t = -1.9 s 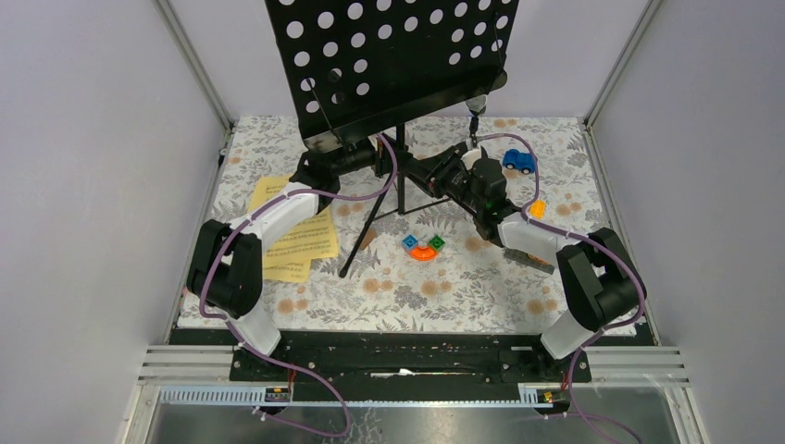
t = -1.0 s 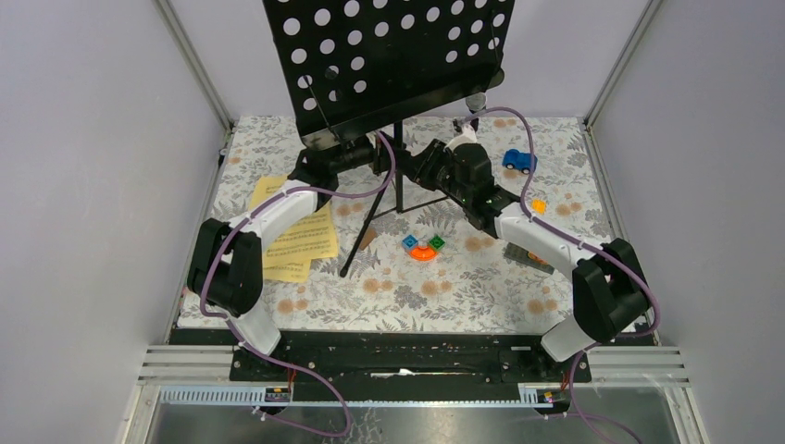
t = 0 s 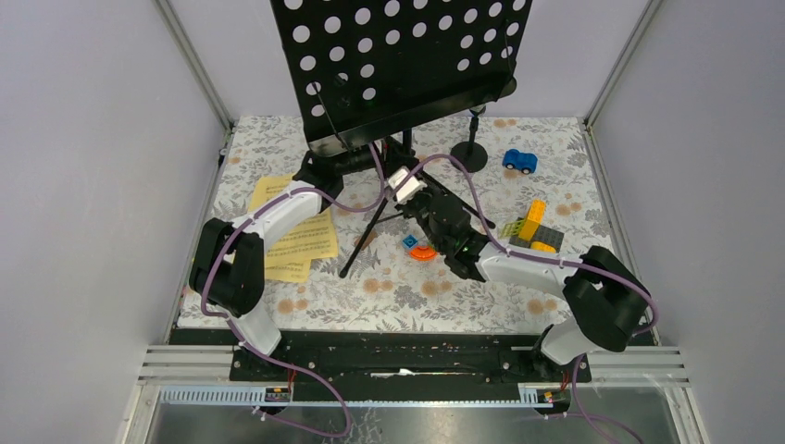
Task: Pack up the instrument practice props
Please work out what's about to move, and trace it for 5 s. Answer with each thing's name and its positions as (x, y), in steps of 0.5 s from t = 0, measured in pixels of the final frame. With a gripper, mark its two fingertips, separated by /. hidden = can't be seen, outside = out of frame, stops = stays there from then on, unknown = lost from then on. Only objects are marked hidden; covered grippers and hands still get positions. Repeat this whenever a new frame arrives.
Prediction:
robot's right gripper: (406, 178)/(413, 173) (412, 193)/(424, 181) (412, 201)/(443, 186) (423, 174)/(442, 183) (413, 166)/(421, 185) (410, 163)/(415, 180) (406, 159)/(408, 169) (405, 162)/(405, 164) (401, 161)/(405, 163) (397, 167)/(403, 162) (403, 177)/(421, 160)

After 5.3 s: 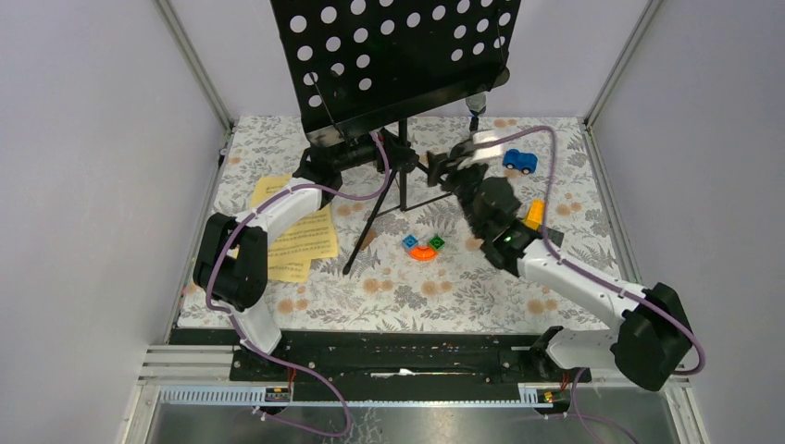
robot's right gripper: (427, 152)/(456, 146) (411, 163)/(419, 175) (406, 164)/(408, 176) (403, 163)/(404, 168) (402, 167)/(411, 164) (414, 170)/(423, 162) (453, 154)/(477, 152) (419, 162)/(427, 173) (410, 160)/(413, 171) (408, 160)/(410, 166) (404, 164)/(411, 165)

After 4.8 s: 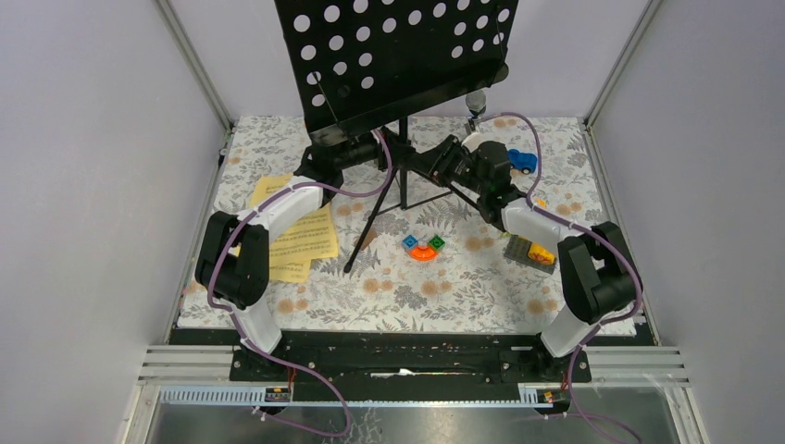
robot's right gripper: (407, 160)/(411, 164) (403, 169)/(411, 163) (410, 181)/(425, 166) (435, 170)/(460, 165) (411, 167)/(419, 177) (407, 166)/(411, 172) (409, 171)/(410, 172) (409, 165)/(420, 167) (408, 158)/(416, 166) (405, 159)/(408, 163) (400, 162)/(406, 163)

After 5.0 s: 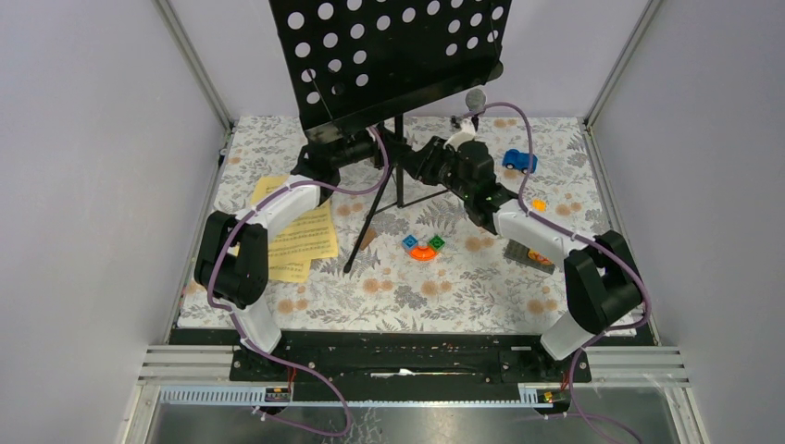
black perforated music stand: (391, 83) (389, 83) (390, 83) (390, 83) (390, 83) (390, 83) (390, 83) (402, 83) (426, 91) (430, 100) (430, 106)
robot's left gripper: (407, 142)/(410, 146) (406, 142)/(409, 146) (404, 141)/(410, 149) (381, 142)/(398, 156) (358, 148)/(381, 160) (368, 180)/(393, 189) (374, 192)/(392, 198) (387, 199)/(390, 201) (403, 209)/(406, 211) (396, 204)/(412, 215) (401, 202)/(414, 212)
robot's right gripper: (400, 162)/(406, 163) (398, 165)/(406, 160) (401, 195)/(427, 181) (435, 222)/(461, 214) (436, 215)/(461, 204) (430, 187)/(452, 171) (423, 183)/(439, 168) (430, 175)/(432, 173) (447, 191)/(451, 188) (447, 204)/(452, 201) (448, 204)/(453, 201)

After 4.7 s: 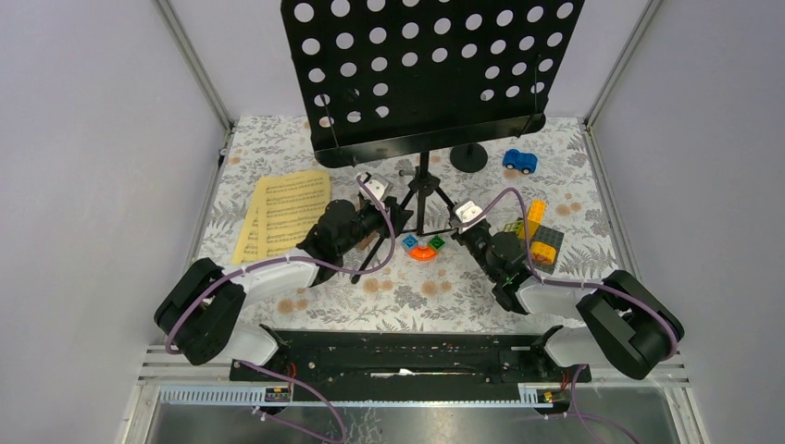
black perforated music stand: (428, 105) (432, 107) (437, 106) (433, 107) (430, 108) (434, 109) (441, 112) stops
robot's left gripper: (397, 200)/(413, 211) (408, 203)/(417, 210) (416, 207)/(418, 209) (415, 208)/(418, 211) (415, 208)/(418, 211) (415, 207)/(417, 210) (422, 206)/(426, 211) (405, 190)/(424, 211) (409, 218)/(412, 222) (412, 220)/(413, 221) (417, 211)/(418, 213)
robot's right gripper: (449, 205)/(453, 202) (446, 203)/(451, 200) (443, 202)/(453, 196) (434, 161)/(452, 149) (409, 144)/(422, 135) (411, 140)/(417, 136) (419, 146)/(425, 142) stops

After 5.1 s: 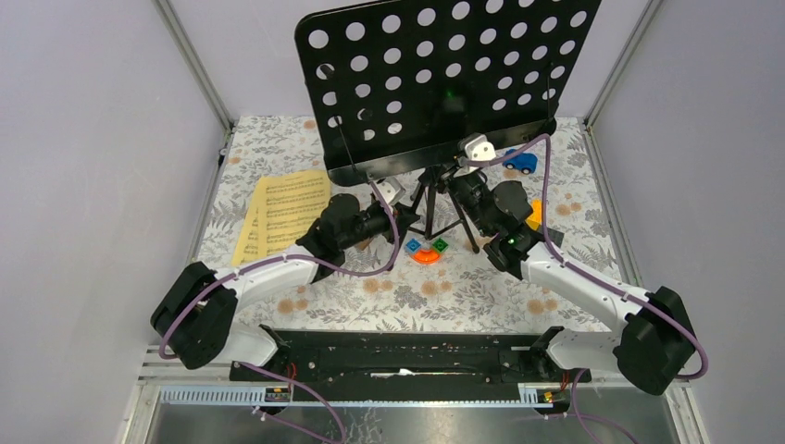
black perforated music stand: (442, 113) (451, 107) (449, 96) (436, 99) (418, 122) (416, 123) (414, 120) (411, 118) (380, 114) (360, 104) (356, 97)
robot's left gripper: (417, 210)/(419, 212) (423, 202)/(424, 203) (422, 198)/(423, 199) (415, 200)/(416, 202) (411, 218)/(412, 219) (411, 217)/(412, 218) (410, 218)/(411, 219) (393, 231)/(408, 248) (352, 217)/(379, 234) (340, 221)/(370, 233) (344, 203)/(373, 221)
robot's right gripper: (422, 148)/(429, 143) (420, 161)/(433, 152) (414, 168)/(443, 149) (419, 190)/(451, 174) (407, 199)/(437, 184) (420, 212)/(449, 191) (395, 203)/(422, 183) (384, 196)/(404, 182) (376, 192)/(392, 179) (373, 196)/(389, 182) (368, 198)/(383, 186)

